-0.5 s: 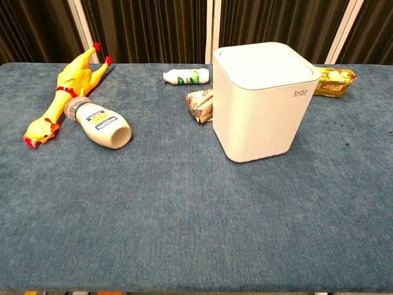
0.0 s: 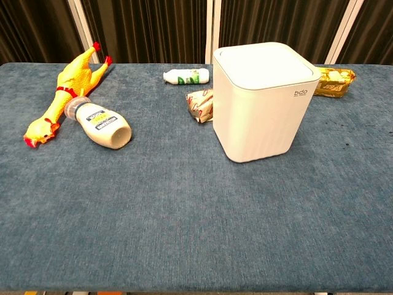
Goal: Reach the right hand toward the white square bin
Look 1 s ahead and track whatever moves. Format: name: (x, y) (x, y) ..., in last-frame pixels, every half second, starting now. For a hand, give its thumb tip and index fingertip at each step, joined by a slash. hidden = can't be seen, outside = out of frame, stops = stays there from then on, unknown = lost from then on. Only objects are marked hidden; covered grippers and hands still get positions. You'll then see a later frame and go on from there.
right robot hand: outside (353, 84)/(309, 33) (292, 101)/(263, 71)

